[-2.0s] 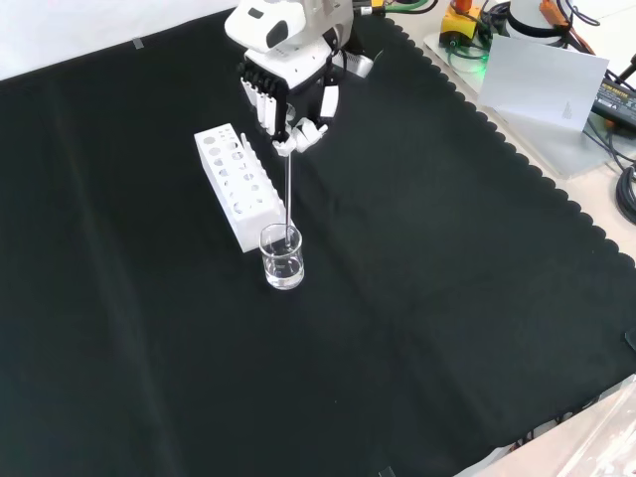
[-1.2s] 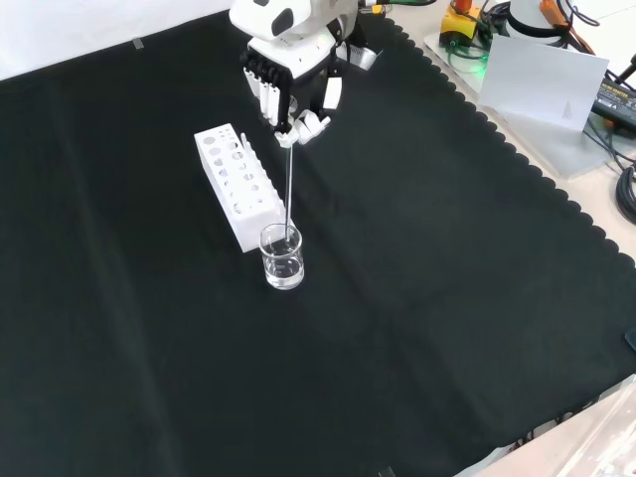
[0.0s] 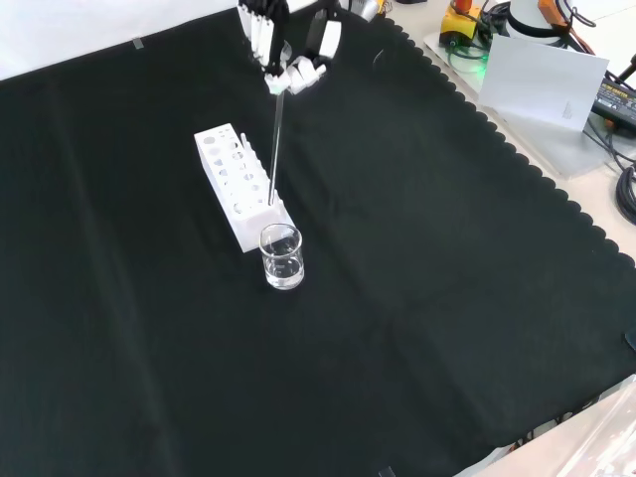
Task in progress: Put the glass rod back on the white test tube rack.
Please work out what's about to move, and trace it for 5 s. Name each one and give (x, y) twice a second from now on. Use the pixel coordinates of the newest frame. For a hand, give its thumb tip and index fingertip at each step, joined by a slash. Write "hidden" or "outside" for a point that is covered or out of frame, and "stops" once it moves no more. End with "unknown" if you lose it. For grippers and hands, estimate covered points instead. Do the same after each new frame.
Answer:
glass rod: (277, 134) (264, 114) (251, 101) (245, 93) (240, 103) (237, 111) (237, 119) (235, 126) (233, 126) (231, 124) (235, 129)
white and black robot hand: (290, 86)/(277, 88) (275, 63)/(262, 65) (261, 50)/(248, 50) (254, 45)/(240, 45) (247, 58)/(234, 59) (244, 68)/(232, 69) (243, 76)/(230, 77) (240, 84)/(227, 85) (238, 84)/(226, 85) (237, 81)/(224, 81) (240, 86)/(228, 86)

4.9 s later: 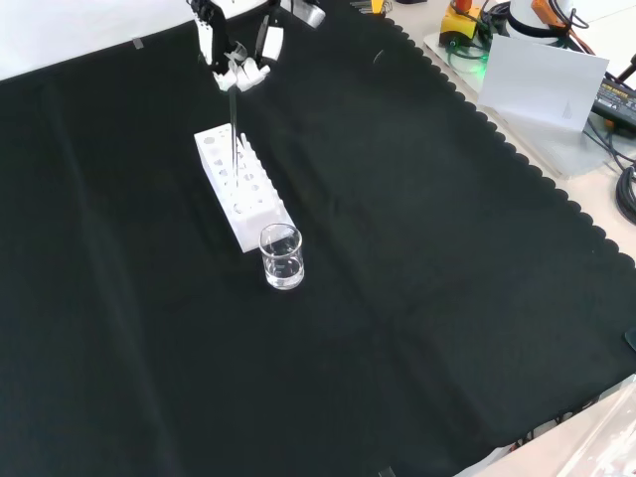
glass rod: (235, 126) (236, 138) (238, 150) (238, 163) (237, 172) (232, 173) (233, 174) (238, 174) (238, 169) stops
white and black robot hand: (240, 83)/(228, 83) (241, 96)/(229, 96) (243, 108)/(230, 109) (244, 122)/(232, 124) (243, 133)/(232, 136) (241, 128)/(219, 133) (248, 128)/(219, 134) (250, 127)/(222, 134) (250, 127)/(223, 134) (250, 122)/(223, 129) (251, 109)/(227, 114)

